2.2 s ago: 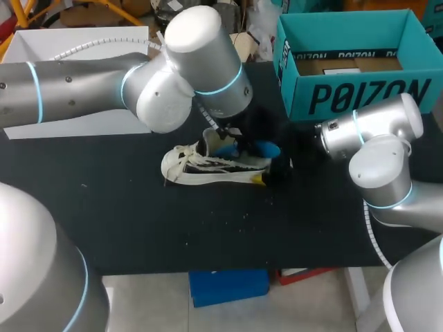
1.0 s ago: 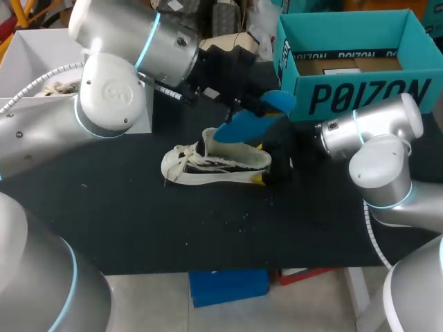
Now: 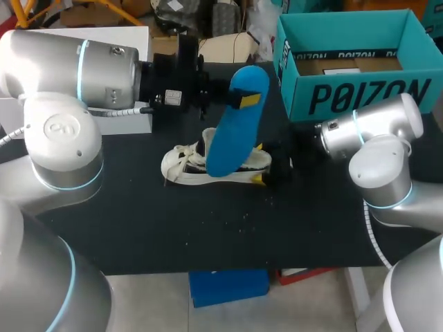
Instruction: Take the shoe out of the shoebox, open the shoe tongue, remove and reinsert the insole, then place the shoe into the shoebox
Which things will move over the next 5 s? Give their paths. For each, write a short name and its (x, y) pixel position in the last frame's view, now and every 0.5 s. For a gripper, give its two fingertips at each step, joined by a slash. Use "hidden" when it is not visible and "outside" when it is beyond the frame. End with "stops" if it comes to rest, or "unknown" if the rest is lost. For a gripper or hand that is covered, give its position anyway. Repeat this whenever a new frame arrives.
blue and white insole: (237, 122) (255, 111) (272, 102) (284, 105) (291, 111) (290, 114) stops
robot's left gripper: (259, 95)/(260, 97) (268, 72)/(269, 74) (286, 57)/(287, 59) (310, 64)/(311, 66) (312, 58)/(313, 60) (306, 65)/(307, 67) stops
robot's right gripper: (250, 179)/(252, 158) (250, 179)/(251, 158) (250, 179)/(251, 158) (250, 179)/(251, 158) (250, 179)/(251, 158) (251, 179)/(252, 157) (258, 175)/(257, 150) (260, 171)/(258, 145) (259, 163)/(255, 137) (258, 170)/(253, 144) (257, 169)/(252, 143)

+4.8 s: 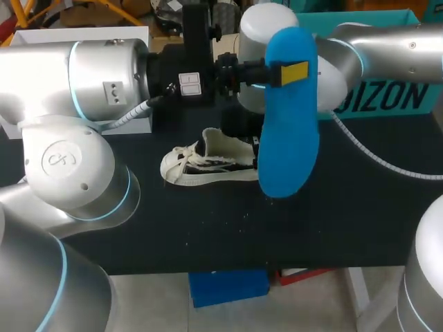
robot's right gripper: (255, 170)/(250, 143) (259, 169)/(253, 143) (253, 165)/(245, 140) (257, 168)/(252, 142) (259, 173)/(254, 148) (261, 175)/(255, 150) (262, 162)/(256, 138) (247, 149)/(240, 123) (230, 149)/(224, 130) (224, 151)/(222, 141) (224, 147)/(224, 146)

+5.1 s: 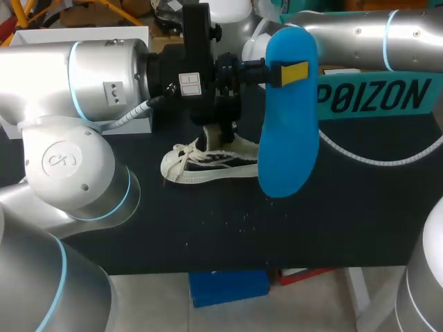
black and white sneaker: (217, 158) (228, 135) (236, 128) (241, 133) (243, 139) (245, 142) (246, 146) stops
robot's right gripper: (224, 147)/(224, 146) (236, 121)/(237, 121) (257, 121)/(257, 121) (258, 125)/(259, 125) (255, 137)/(255, 137) (255, 141)/(256, 141) (244, 129)/(264, 134) (249, 121)/(277, 131) (266, 106)/(286, 127) (271, 97)/(281, 122) (280, 94)/(282, 120)

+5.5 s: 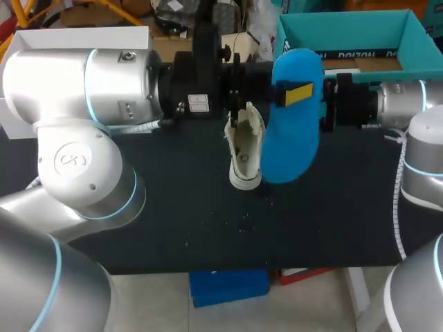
blue and white insole: (293, 118) (290, 132) (286, 146) (274, 165) (265, 171) (268, 171) (267, 167) (265, 164) (260, 161) (250, 158) (252, 141)
robot's left gripper: (311, 84)/(311, 88) (302, 109)/(303, 112) (303, 114)/(303, 117) (287, 153)/(287, 158) (279, 161)/(279, 166) (280, 172)/(280, 177) (262, 186)/(261, 190) (262, 182)/(261, 186) (269, 193)/(268, 196) (256, 191)/(255, 193) (258, 174)/(258, 175)

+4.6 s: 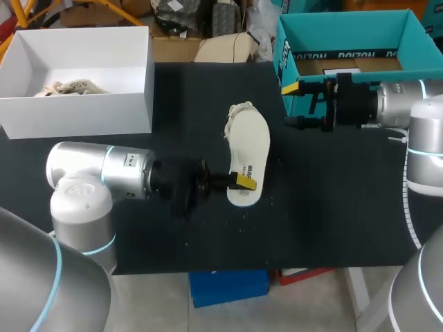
blue and white insole: (248, 158) (253, 137) (255, 124) (254, 122) stops
robot's left gripper: (255, 188)/(255, 189) (260, 169)/(259, 170) (262, 153)/(262, 155) (263, 149)/(263, 151) (262, 149)/(262, 151) (262, 149)/(262, 151) (262, 149)/(261, 151) (235, 129)/(227, 141) (243, 117)/(220, 133) (258, 125)/(224, 133) (262, 128)/(222, 129)
robot's right gripper: (281, 93)/(282, 119) (281, 93)/(282, 119) (281, 93)/(282, 119) (281, 94)/(282, 119) (269, 111)/(269, 126) (255, 118)/(256, 126) (253, 121)/(253, 122) stops

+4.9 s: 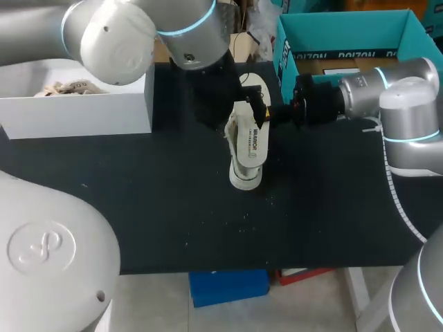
robot's left gripper: (260, 126)/(222, 129) (274, 129)/(234, 128) (280, 126)/(241, 127) (269, 98)/(231, 99) (261, 67)/(225, 69) (265, 51)/(230, 54) (267, 66)/(230, 69) (268, 106)/(229, 110) (259, 108)/(222, 121) (244, 105)/(215, 126) (241, 105)/(217, 128)

